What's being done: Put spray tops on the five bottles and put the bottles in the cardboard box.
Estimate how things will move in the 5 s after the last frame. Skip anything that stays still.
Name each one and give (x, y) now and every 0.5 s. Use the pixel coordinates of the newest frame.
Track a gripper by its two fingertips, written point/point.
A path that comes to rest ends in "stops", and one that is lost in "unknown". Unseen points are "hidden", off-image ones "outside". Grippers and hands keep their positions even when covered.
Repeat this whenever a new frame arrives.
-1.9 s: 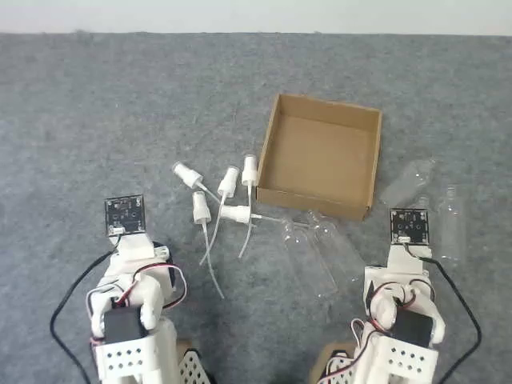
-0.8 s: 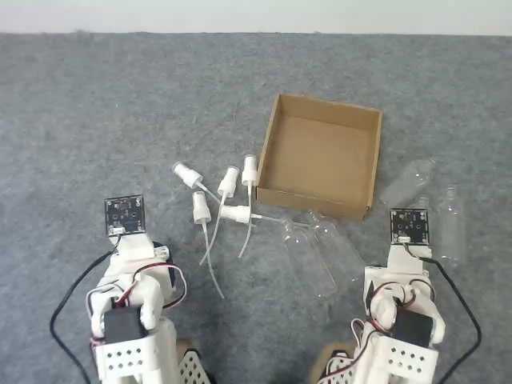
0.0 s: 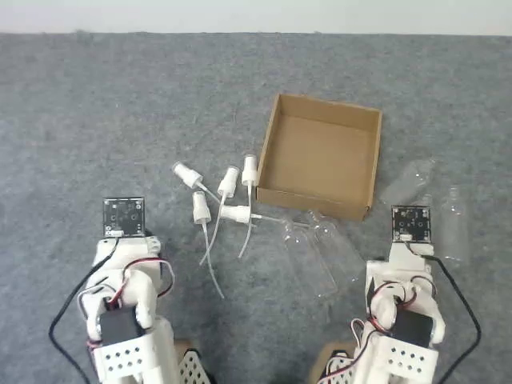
white spray top: (206, 232) (206, 232) (206, 232) (206, 232) (206, 232) (205, 232) (204, 232) (196, 233) (180, 232) (169, 238) (164, 240)
left gripper: (135, 230)/(144, 229) (133, 232)/(142, 231) (133, 232)/(142, 231) (133, 232)/(142, 231) (118, 230)/(144, 232) (131, 223)/(163, 225) (163, 212)/(192, 213) (185, 207)/(202, 208) (176, 201)/(193, 204) (167, 204)/(183, 207) (163, 206)/(179, 208)
right gripper: (394, 251)/(403, 251) (392, 219)/(428, 219) (450, 200)/(488, 204) (445, 214)/(478, 213) (455, 226)/(488, 221) (463, 233)/(495, 226) (469, 236)/(500, 229) (472, 238)/(502, 230) (472, 237)/(502, 229) (473, 228)/(502, 221) (470, 228)/(499, 221)

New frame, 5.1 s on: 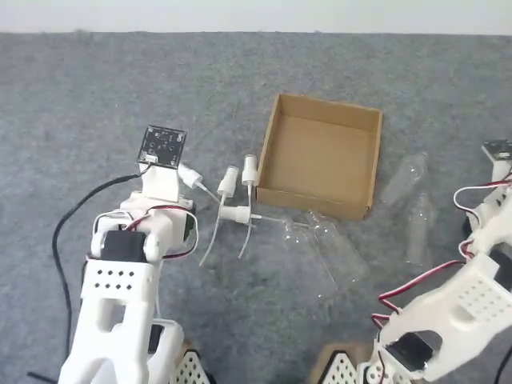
white spray top: (164, 240) (164, 236) (138, 210) (108, 180) (112, 174) (133, 178) (151, 206) (159, 225) (161, 229) stops
clear plastic bottle: (309, 259) (309, 259) hidden hidden hidden hidden (321, 260) stops
clear plastic bottle: (338, 247) (338, 247) hidden hidden hidden hidden (357, 233) stops
left gripper: (163, 206)/(179, 208) (163, 197)/(180, 199) (130, 171)/(152, 170) (93, 142)/(119, 137) (96, 135)/(122, 130) (121, 139)/(143, 135) (146, 165)/(164, 164) (156, 186)/(173, 187) (158, 189)/(175, 190) stops
right gripper: (469, 230)/(498, 222) (469, 196)/(500, 191) (380, 200)/(409, 188) (278, 209)/(304, 190) (276, 197)/(304, 180) (325, 176)/(356, 163) (404, 181)/(442, 176) (431, 207)/(466, 208) (424, 218)/(456, 217) (430, 226)/(461, 217) (440, 228)/(467, 220)

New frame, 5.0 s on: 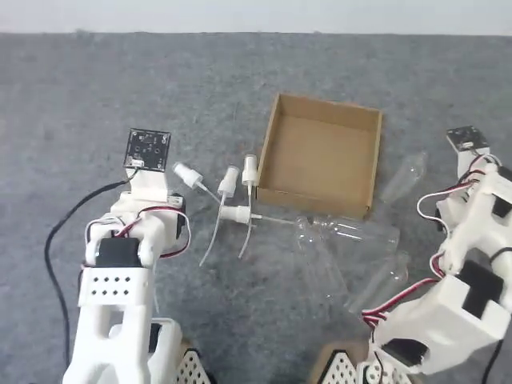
white spray top: (162, 232) (162, 232) (162, 232) (158, 224) (134, 186) (114, 156) (123, 134) (128, 135) (154, 112) (173, 125) (210, 166)
clear plastic bottle: hidden hidden hidden hidden hidden hidden hidden hidden (218, 222) (218, 222) (232, 204)
left gripper: (160, 192)/(177, 194) (160, 192)/(177, 194) (160, 192)/(177, 194) (154, 184)/(172, 185) (125, 144)/(148, 144) (96, 114)/(126, 110) (100, 90)/(132, 84) (107, 91)/(138, 87) (132, 69)/(162, 64) (154, 78)/(181, 74) (194, 130)/(218, 130)
right gripper: (440, 227)/(467, 219) (443, 234)/(470, 227) (443, 236)/(470, 230) (419, 234)/(447, 226) (335, 187)/(364, 175) (236, 194)/(264, 172) (206, 220)/(233, 196) (205, 237)/(232, 212) (200, 231)/(230, 205) (199, 230)/(230, 204) (204, 216)/(236, 182)

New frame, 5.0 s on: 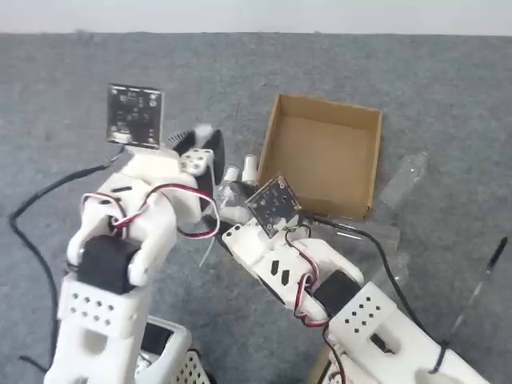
white spray top: (210, 166) (216, 172) (218, 172) (220, 174) (220, 176) (232, 151) (230, 120) (224, 108) (254, 112) (287, 88) (307, 71)
clear plastic bottle: (232, 204) (235, 201) (233, 201) (232, 201) (232, 203) (243, 180) (241, 152) (233, 140) (258, 143) (288, 117) (304, 96)
left gripper: (194, 130)/(218, 130) (198, 141)/(227, 140) (161, 104)/(193, 104) (177, 120)/(207, 122) (180, 128)/(209, 130) (174, 149)/(204, 151) (189, 170)/(223, 181) (220, 179)/(258, 204) (219, 179)/(258, 201) (207, 177)/(233, 189) (190, 173)/(196, 174)
right gripper: (204, 216)/(236, 182) (210, 209)/(238, 176) (206, 201)/(238, 175) (206, 202)/(239, 177) (207, 204)/(240, 179) (216, 177)/(255, 156) (215, 149)/(256, 132) (209, 141)/(249, 125) (232, 141)/(274, 126) (263, 110)/(305, 101) (283, 84)/(322, 81)

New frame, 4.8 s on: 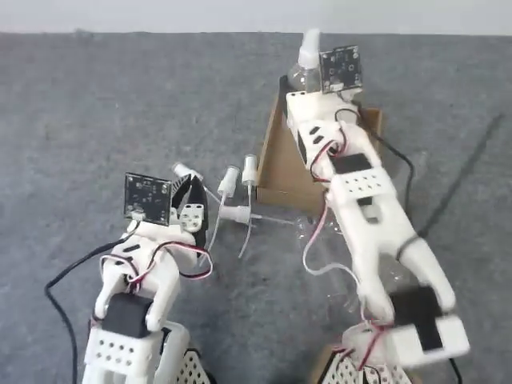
white spray top: (307, 63) (306, 82) (308, 83) (311, 84) (314, 86) (316, 87) stops
clear plastic bottle: (304, 89) (303, 107) (305, 109) (307, 110) (309, 111) (311, 113) (311, 114) hidden (314, 116) stops
right gripper: (282, 77)/(322, 74) (284, 95)/(321, 92) (287, 97)/(323, 94) (290, 98)/(325, 95) (290, 98)/(328, 96) (291, 99)/(330, 96) (291, 99)/(332, 96) (292, 85)/(337, 83) (313, 112)/(357, 108) (347, 146)/(385, 147) (381, 164)/(414, 175)

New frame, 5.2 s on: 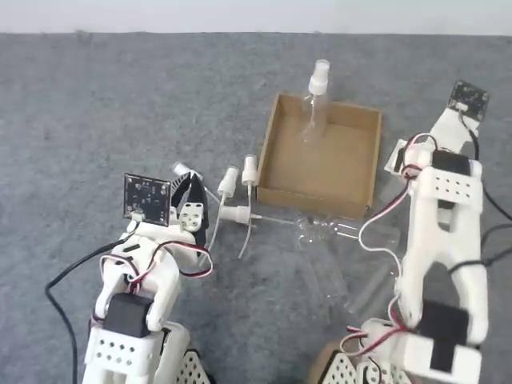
white spray top: (201, 186) (201, 186) (201, 186) (201, 186) (201, 186) (201, 186) (200, 187) (200, 187) (196, 191) (189, 200) (181, 209)
white spray top: (252, 216) (252, 216) (252, 216) (252, 216) (252, 216) (252, 216) (252, 216) (252, 216) (250, 217) (246, 221) (242, 225)
left gripper: (190, 172)/(196, 173) (190, 172)/(196, 173) (187, 172)/(193, 172) (177, 170)/(182, 171) (175, 170)/(181, 171) (174, 170)/(180, 171) (174, 173)/(184, 170) (175, 180)/(192, 170) (176, 183)/(197, 172) (177, 183)/(196, 179) (177, 183)/(196, 186)
right gripper: (395, 170)/(426, 186) (395, 176)/(421, 195) (423, 188)/(449, 203) (440, 203)/(468, 212) (438, 203)/(466, 210) (435, 203)/(465, 208) (438, 210)/(466, 211) (443, 224)/(470, 217) (446, 232)/(472, 220) stops

